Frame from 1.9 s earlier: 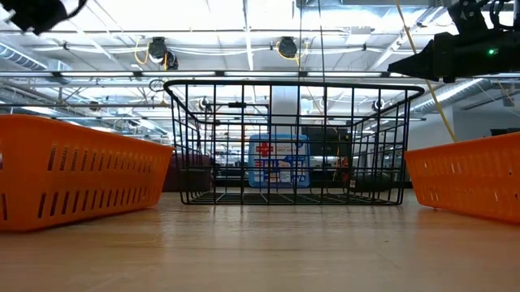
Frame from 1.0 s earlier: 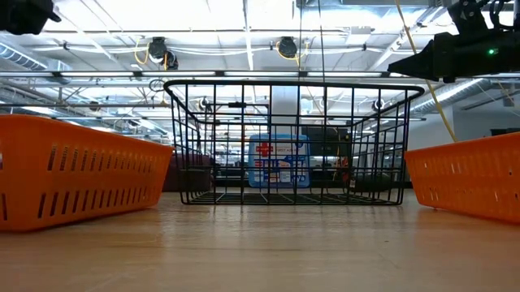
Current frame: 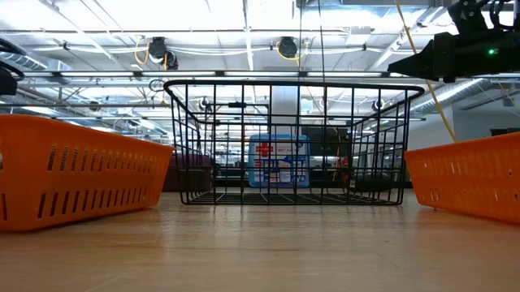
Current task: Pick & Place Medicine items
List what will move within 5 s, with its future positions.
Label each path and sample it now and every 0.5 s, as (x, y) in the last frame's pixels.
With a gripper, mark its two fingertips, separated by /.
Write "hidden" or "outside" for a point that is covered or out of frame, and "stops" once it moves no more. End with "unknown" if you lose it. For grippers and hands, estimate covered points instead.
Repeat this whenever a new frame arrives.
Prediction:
white medicine bottle: hidden hidden hidden hidden hidden hidden hidden hidden (94, 88) (129, 85) (191, 50)
robot's left gripper: outside outside outside outside outside outside outside outside (72, 109)/(85, 101) (140, 110)/(149, 102) (215, 67)/(220, 56)

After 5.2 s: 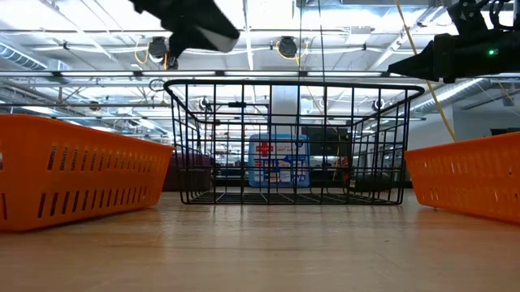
white medicine bottle: (216, 36) (264, 43) (287, 57) (294, 54) (299, 44) (301, 29) (300, 22) (298, 16) (308, 3) (312, 1) hidden
robot's left gripper: (236, 47)/(241, 37) (287, 45)/(290, 32) (307, 65)/(310, 55) (310, 58)/(311, 52) (315, 39)/(316, 34) (315, 30)/(318, 26) (314, 31)/(318, 26) (286, 9)/outside outside outside outside
robot's right gripper: (387, 68)/(391, 69) (387, 68)/(391, 69) (386, 67)/(388, 73) (367, 43)/(365, 53) (320, 15)/(312, 44) (303, 11)/(295, 46) (303, 15)/(298, 34) (304, 18)/(298, 34) outside/(309, 4) outside outside

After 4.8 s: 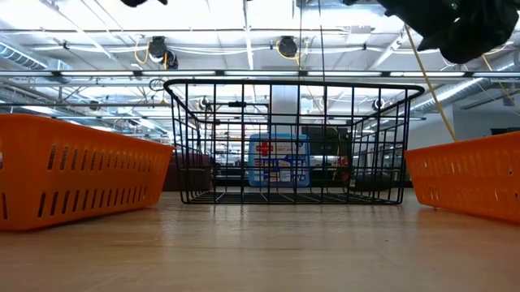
white medicine bottle: hidden hidden hidden hidden hidden (318, 53) (328, 72) (327, 69) (371, 57) (479, 37) (486, 83)
robot's left gripper: outside outside outside outside (302, 19)/(306, 11) (325, 65)/(331, 60) (330, 77)/(336, 74) (329, 78)/(335, 75) (302, 47)/(310, 32) (274, 40)/(282, 19) (278, 33)/(287, 8)
robot's right gripper: outside outside outside outside (316, 26)/(315, 38) (313, 26)/(311, 38) (329, 50)/(321, 63) (326, 62)/(322, 67) (344, 34)/(339, 41) (481, 20)/(458, 38) (509, 128)/(486, 135)

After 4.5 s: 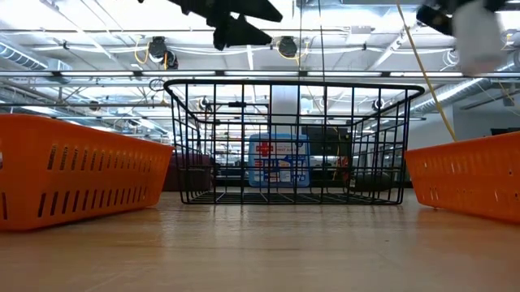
white medicine bottle: (479, 37) (486, 83) (493, 129) (500, 174) stops
robot's left gripper: (274, 40)/(282, 19) (278, 33)/(287, 8) (278, 33)/(287, 8) (278, 34)/(287, 8) (273, 33)/(282, 7) (205, 25)/(216, 6) (130, 107)/(141, 88) (93, 155)/(102, 142) (78, 181)/(82, 184) (104, 188)/(109, 195) (110, 189)/(113, 194)
robot's right gripper: (481, 20)/(458, 38) (509, 128)/(486, 135) (495, 144)/(473, 148) (499, 158)/(474, 161) (514, 125)/(465, 142) (465, 25)/(429, 56) outside/(403, 10) outside/(398, 15) (401, 12)/(386, 27) (396, 18)/(383, 31) (396, 18)/(383, 31)

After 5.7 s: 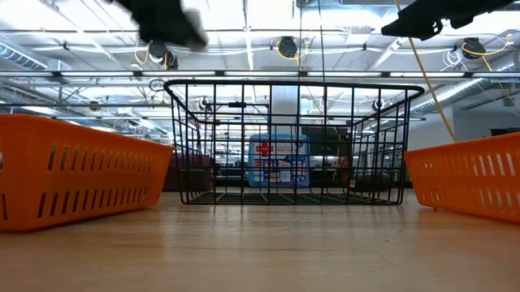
translucent pill bottle: (193, 31) (305, 32) (321, 47) (330, 56) (329, 57) (328, 59) (379, 58) (465, 55) (458, 94) (452, 133) (450, 157)
robot's left gripper: (204, 50)/(208, 45) (313, 54)/(316, 49) (335, 73)/(340, 69) (332, 76)/(337, 72) (326, 83)/(330, 80) (325, 83)/(332, 79) (301, 46)/(304, 30) (281, 28)/(288, 9) (277, 35)/(286, 13) stops
robot's right gripper: (396, 17)/(383, 31) (388, 8)/(376, 24) (351, 18)/(341, 33) (328, 26)/(321, 43) (321, 53)/(312, 62) (316, 56)/(312, 60) (365, 28)/(357, 37) (459, 37)/(438, 51) (462, 84)/(440, 92) (443, 119)/(425, 124) (449, 139)/(430, 142)

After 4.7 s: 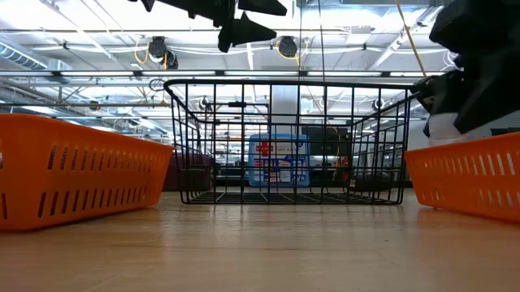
translucent pill bottle: (449, 148) (450, 163) (452, 172) stops
robot's left gripper: (278, 34)/(286, 12) (278, 35)/(286, 13) (278, 34)/(286, 13) (274, 30)/(282, 8) (179, 23)/(186, 3) (80, 76)/(93, 65) outside outside outside (3, 190)/(14, 192) (34, 198)/(45, 197)
robot's right gripper: (445, 131)/(426, 135) (448, 143)/(429, 144) (448, 160)/(427, 160) (452, 110)/(409, 122) outside/(409, 28) outside/(405, 17) outside/(401, 19) stops

